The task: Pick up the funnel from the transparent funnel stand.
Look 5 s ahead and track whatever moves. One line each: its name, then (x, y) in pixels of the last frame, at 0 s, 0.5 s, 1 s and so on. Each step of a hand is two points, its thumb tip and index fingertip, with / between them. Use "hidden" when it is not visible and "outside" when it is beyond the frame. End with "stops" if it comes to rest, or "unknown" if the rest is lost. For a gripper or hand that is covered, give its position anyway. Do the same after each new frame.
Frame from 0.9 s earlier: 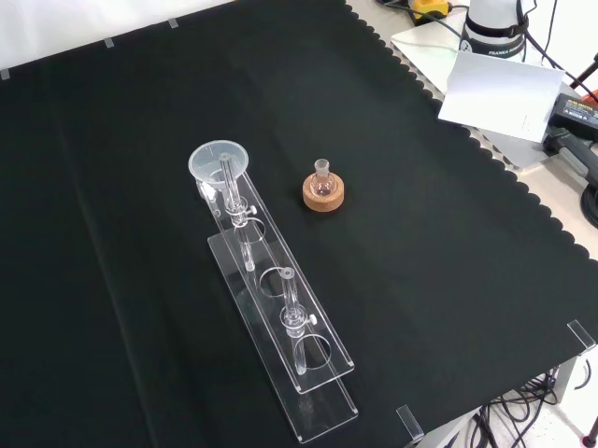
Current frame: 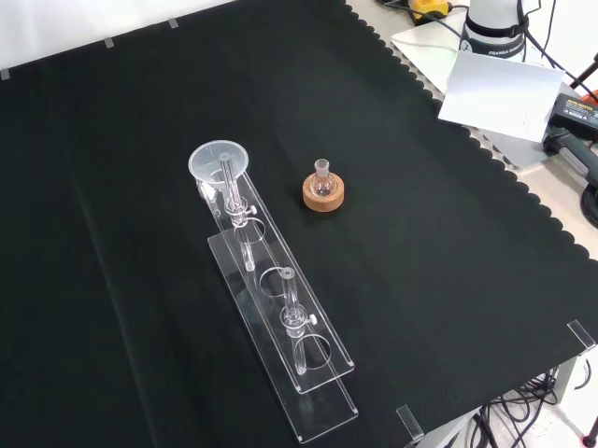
white five-fingered robot hand: outside outside outside (296, 63)/(215, 49) (281, 103)/(195, 91) (275, 150)/(188, 151) (270, 162)/(182, 165) (266, 171)/(178, 174) (263, 176)/(175, 181) stops

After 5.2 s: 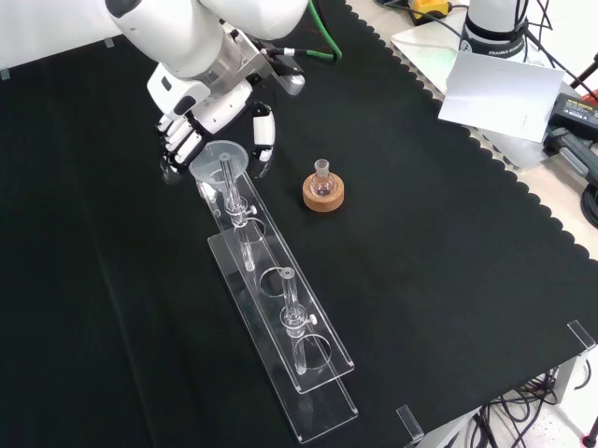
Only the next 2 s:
translucent plastic funnel: (220, 169) (219, 169) (222, 168) (229, 154) (227, 113)
white five-fingered robot hand: (257, 177)/(171, 183) (255, 174)/(172, 182) (255, 175)/(182, 180) (258, 167)/(189, 163) (255, 130)/(182, 117)

